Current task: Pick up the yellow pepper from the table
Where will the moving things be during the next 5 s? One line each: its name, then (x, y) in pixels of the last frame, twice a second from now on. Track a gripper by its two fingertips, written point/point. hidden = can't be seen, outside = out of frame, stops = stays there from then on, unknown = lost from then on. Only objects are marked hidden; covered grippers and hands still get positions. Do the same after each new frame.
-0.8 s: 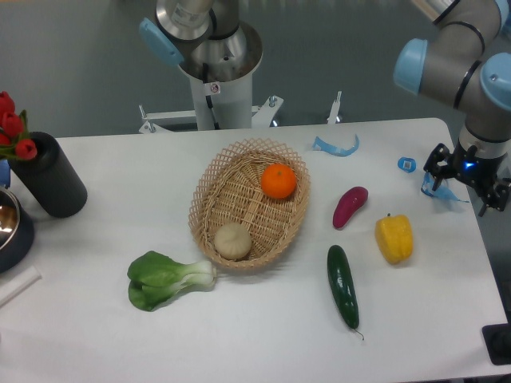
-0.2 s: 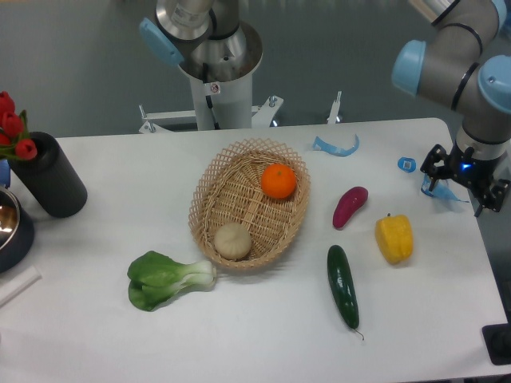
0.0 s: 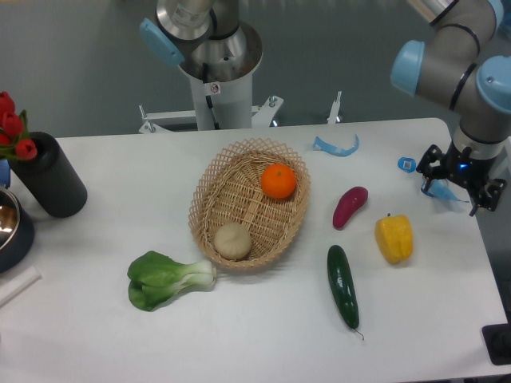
yellow bell pepper: (394, 239) (394, 239) (394, 239) (394, 239) (394, 239) (394, 239) (394, 239) (396, 239) (404, 238) (417, 238) (434, 237)
gripper: (474, 209)/(432, 187) (462, 211)/(417, 196) (458, 228)/(412, 227) (450, 246)/(406, 252) (438, 253)/(395, 260) (428, 253)/(388, 259) (416, 249)/(381, 254) (415, 249)/(387, 253) (413, 252)/(401, 254) (426, 253)/(418, 254) (446, 251)/(439, 251)

